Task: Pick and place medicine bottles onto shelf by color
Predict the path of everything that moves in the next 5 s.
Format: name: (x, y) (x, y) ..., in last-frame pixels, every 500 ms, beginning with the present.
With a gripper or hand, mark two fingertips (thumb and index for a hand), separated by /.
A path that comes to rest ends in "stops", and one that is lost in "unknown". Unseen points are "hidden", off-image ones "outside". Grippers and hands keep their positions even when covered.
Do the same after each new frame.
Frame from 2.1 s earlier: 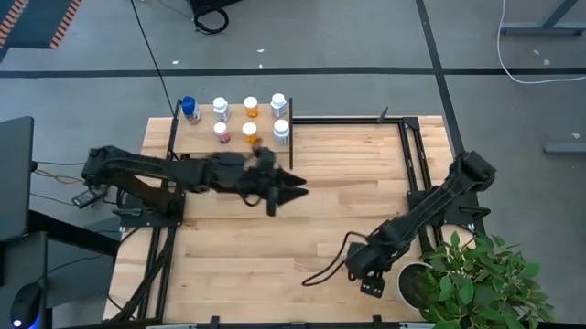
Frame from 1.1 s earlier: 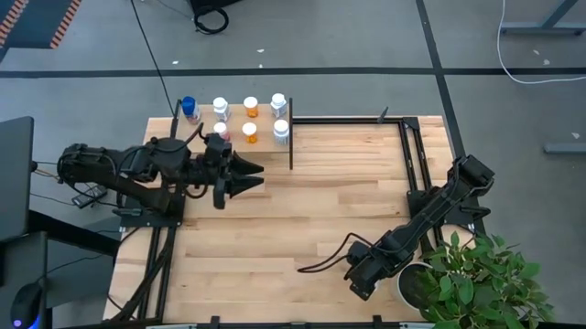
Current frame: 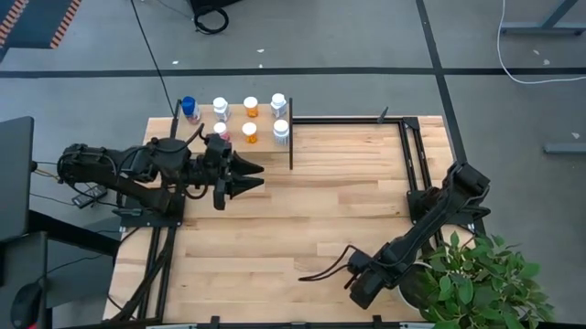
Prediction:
orange pill bottle with white cap: hidden hidden hidden hidden hidden (259, 217) hidden hidden (283, 216) stops
robot's left gripper: (264, 169)/(264, 181) (264, 170)/(264, 182) (261, 170)/(261, 181) (241, 160)/(239, 170) (238, 159)/(237, 170) (227, 154)/(225, 164) (223, 154)/(221, 164) (223, 156)/(222, 166) (223, 156)/(222, 166) (224, 155)/(222, 168) (226, 158)/(225, 172)
robot's right gripper: (364, 295)/(376, 280) (365, 297)/(376, 282) (365, 295)/(374, 284) (339, 279)/(347, 268) (299, 241)/(307, 232) (267, 227)/(273, 215) (266, 221)/(273, 210) (275, 223)/(282, 213) (282, 222)/(290, 212) (279, 226)/(290, 212) (289, 217)/(297, 197)

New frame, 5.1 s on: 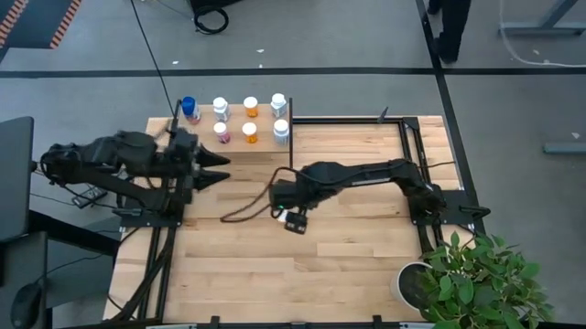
robot's left gripper: (231, 161)/(231, 175) (259, 189)/(262, 203) (282, 206)/(285, 222) (283, 207)/(286, 227) (283, 203)/(288, 222) (280, 208)/(284, 226) (282, 209)/(286, 225) (282, 211)/(286, 223) (272, 202)/(276, 214) (222, 177)/(232, 187) (192, 153)/(205, 160)
robot's right gripper: (293, 215)/(300, 194) (315, 209)/(324, 185) (347, 180)/(357, 156) (357, 177)/(365, 152) (356, 177)/(365, 153) (356, 176)/(365, 153) (356, 174)/(365, 151) (356, 174)/(365, 151) (355, 170)/(366, 147) (355, 164)/(367, 140) (354, 159)/(367, 136)

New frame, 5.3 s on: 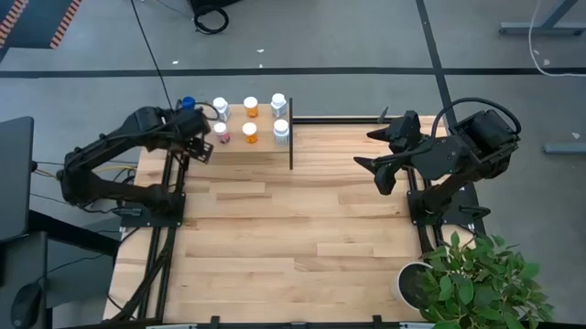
robot's left gripper: (183, 142)/(197, 148) (180, 128)/(194, 131) (185, 131)/(199, 133) (179, 127)/(193, 129) (185, 134)/(198, 135) (186, 131)/(199, 133) (184, 130)/(198, 132) (181, 129)/(199, 132) (182, 125)/(201, 128) (211, 118)/(217, 123) (241, 138)/(242, 139)
robot's right gripper: (354, 159)/(367, 136) (354, 159)/(367, 136) (354, 157)/(367, 135) (353, 154)/(367, 132) (354, 151)/(368, 130) (354, 151)/(368, 130) (354, 151)/(368, 130) (353, 151)/(368, 130) (354, 152)/(368, 130) (353, 155)/(359, 141) (371, 133)/(371, 133)

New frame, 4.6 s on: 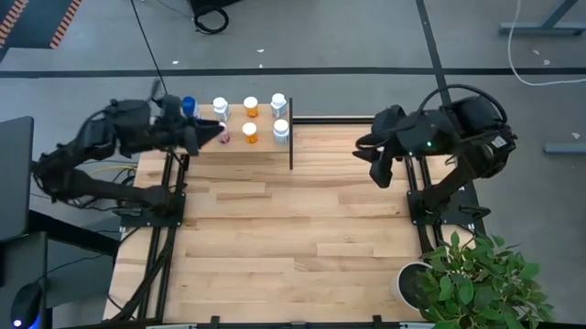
robot's left gripper: (220, 122)/(225, 128) (241, 143)/(241, 143) (268, 163)/(268, 163) (256, 173)/(256, 173) (229, 173)/(229, 173) (216, 172)/(216, 172) (228, 190)/(228, 191) (235, 202)/(235, 203) stops
robot's right gripper: (353, 154)/(357, 143) (375, 127)/(375, 127) (341, 163)/(341, 163) (363, 169)/(363, 169) (372, 170)/(372, 170) (364, 176)/(364, 176) (362, 182)/(362, 182) (358, 188)/(358, 188) (359, 185)/(359, 185) (384, 166)/(384, 166) (395, 161)/(395, 160)

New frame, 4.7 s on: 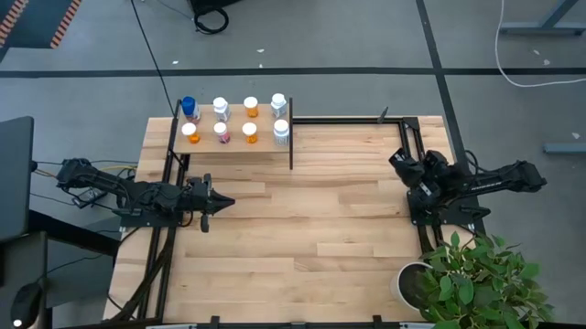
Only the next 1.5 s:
human hand: outside (1, 307)/(22, 279) (1, 314)/(16, 291) (1, 315)/(18, 292)

